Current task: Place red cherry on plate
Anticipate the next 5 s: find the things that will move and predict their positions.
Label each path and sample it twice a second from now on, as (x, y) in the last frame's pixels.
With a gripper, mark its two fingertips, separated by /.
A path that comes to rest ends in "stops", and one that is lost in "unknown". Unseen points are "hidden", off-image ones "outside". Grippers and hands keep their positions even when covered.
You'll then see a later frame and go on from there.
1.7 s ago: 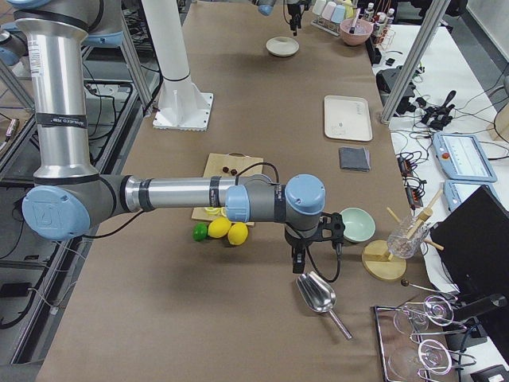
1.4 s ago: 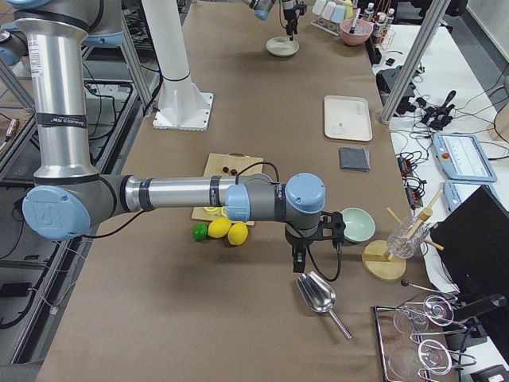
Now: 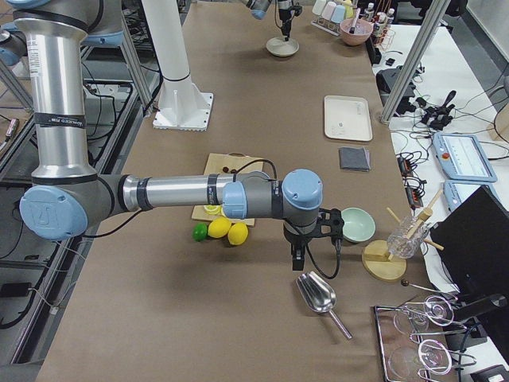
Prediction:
round cream plate: (282, 46) (287, 43) (292, 41) (287, 62) (283, 83) (279, 100) (276, 105) (274, 108) stops
left gripper: (297, 271)/(297, 267) (296, 270)/(296, 267) (294, 269)/(294, 266) (294, 250)/(294, 248) (294, 232)/(294, 229) (291, 212)/(291, 210) (282, 190)/(283, 189) (272, 178)/(273, 176) (262, 172)/(264, 170) (254, 172)/(255, 170) (245, 174)/(246, 172)
right gripper: (286, 41)/(286, 39) (291, 37)/(291, 35) (295, 34)/(295, 32) (289, 55)/(289, 52) (283, 75)/(283, 72) (278, 91)/(278, 89) (275, 95)/(275, 93) (273, 98)/(273, 96) (272, 100)/(272, 97) (275, 98)/(275, 95) (283, 90)/(283, 87)

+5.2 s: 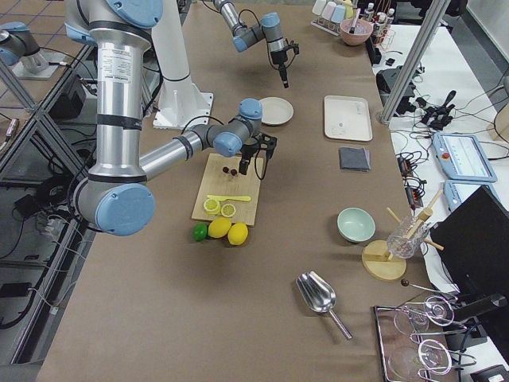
pair of dark red cherries: (230, 170) (230, 170) (233, 168) (236, 165) (240, 161) (253, 135) (263, 122) (272, 116) (278, 111) stops
left gripper: (242, 174)/(243, 173) (231, 179)/(233, 177) (232, 175)/(234, 173) (234, 170)/(237, 169) (237, 164)/(240, 162) (252, 137)/(254, 136) (261, 123)/(263, 122) (268, 115)/(271, 115) (275, 115)/(278, 115) (281, 149)/(283, 147) (286, 182)/(289, 180)
right gripper: (286, 88)/(286, 84) (291, 84)/(291, 81) (293, 80)/(293, 77) (295, 76)/(295, 72) (298, 70)/(298, 66) (302, 47)/(302, 44) (303, 32)/(303, 29) (302, 19)/(302, 16) (301, 8)/(301, 6) outside outside

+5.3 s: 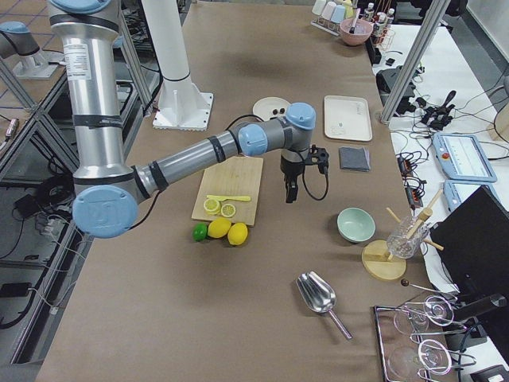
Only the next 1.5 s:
left gripper: (289, 203)/(292, 200) (278, 249)/(279, 245) (267, 292)/(268, 288) (274, 286)/(274, 282)

